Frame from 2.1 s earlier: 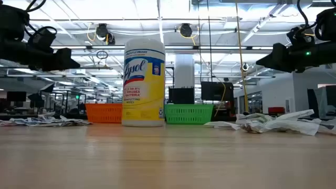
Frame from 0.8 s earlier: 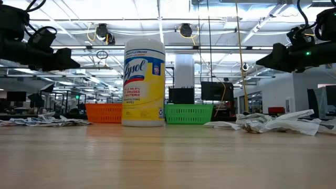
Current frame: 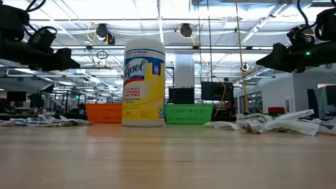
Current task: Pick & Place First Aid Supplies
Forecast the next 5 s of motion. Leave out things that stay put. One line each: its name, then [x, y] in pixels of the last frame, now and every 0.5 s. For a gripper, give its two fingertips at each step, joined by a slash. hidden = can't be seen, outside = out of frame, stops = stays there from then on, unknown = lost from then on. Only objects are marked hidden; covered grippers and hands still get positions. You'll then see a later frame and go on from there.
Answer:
robot's left gripper: [71, 67]/[81, 66] [71, 67]/[81, 66] [69, 62]/[79, 62] [74, 55]/[85, 51] [90, 51]/[101, 44] [64, 52]/[81, 49] [58, 50]/[78, 49] [50, 66]/[72, 68] [46, 93]/[69, 95] [49, 107]/[71, 111] [47, 120]/[70, 124]

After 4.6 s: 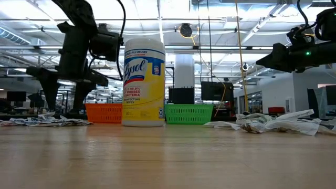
robot's left gripper: [50, 110]/[73, 114] [48, 120]/[71, 124] [56, 121]/[62, 122] [58, 118]/[59, 118] [59, 98]/[59, 98] [64, 81]/[64, 81] [86, 82]/[86, 82] [106, 86]/[106, 86] [114, 102]/[114, 102] [116, 108]/[117, 108] [113, 96]/[122, 97]

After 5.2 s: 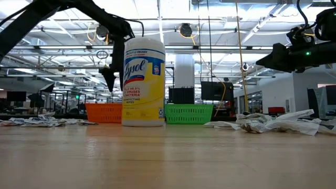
robot's left gripper: [111, 92]/[122, 91] [92, 84]/[105, 83] [69, 84]/[80, 82] [71, 104]/[75, 104] [69, 121]/[70, 124] [72, 122]/[72, 124] [72, 123]/[72, 123] [72, 110]/[72, 110] [73, 112]/[72, 113] [72, 124]/[71, 125] [66, 112]/[66, 112]

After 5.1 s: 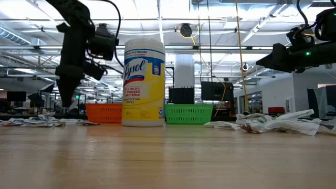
Lysol wipes canister: [144, 82] [144, 82] [144, 82] [144, 82] [144, 82] [144, 82] [144, 82] [144, 82] [147, 82] [151, 82] [152, 82]
small white bandage packet: [88, 123] [88, 123] [88, 123] [88, 123] [88, 123] [88, 123] [88, 123] [88, 123] [88, 123] [88, 123] [77, 121]
robot's left gripper: [65, 107]/[65, 107] [81, 93]/[81, 93] [107, 93]/[107, 93] [117, 104]/[117, 104] [120, 110]/[123, 110] [115, 97]/[123, 97] [103, 94]/[114, 93] [79, 93]/[93, 93] [78, 108]/[93, 109] [76, 123]/[90, 126] [77, 127]/[78, 128]

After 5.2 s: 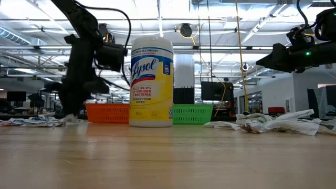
small white bandage packet: [70, 119] [68, 97] [85, 89] [100, 88] hidden hidden hidden hidden hidden hidden hidden
robot's left gripper: [72, 121]/[73, 121] [61, 98]/[61, 98] [83, 89]/[83, 89] [107, 92]/[107, 92] [115, 99]/[115, 99] [116, 109]/[118, 109] [113, 105]/[123, 106] [114, 94]/[124, 93] [84, 87]/[97, 85] [43, 86]/[58, 85] [20, 110]/[36, 113]

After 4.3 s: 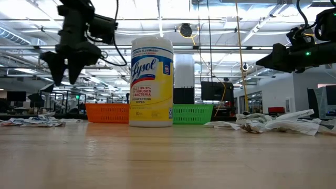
small white bandage packet: [33, 121] [33, 121] [33, 121] [32, 120] [31, 119] [35, 112] [47, 95] [70, 90] [98, 93] [116, 94] hidden
robot's left gripper: [57, 86]/[70, 85] [28, 98]/[44, 99] [24, 119]/[40, 121] [26, 123]/[40, 126] [27, 123]/[33, 124] [21, 116]/[26, 117] [34, 95]/[40, 95] [71, 88]/[76, 88] [103, 89]/[107, 90] [116, 105]/[120, 105] [117, 107]/[121, 108]

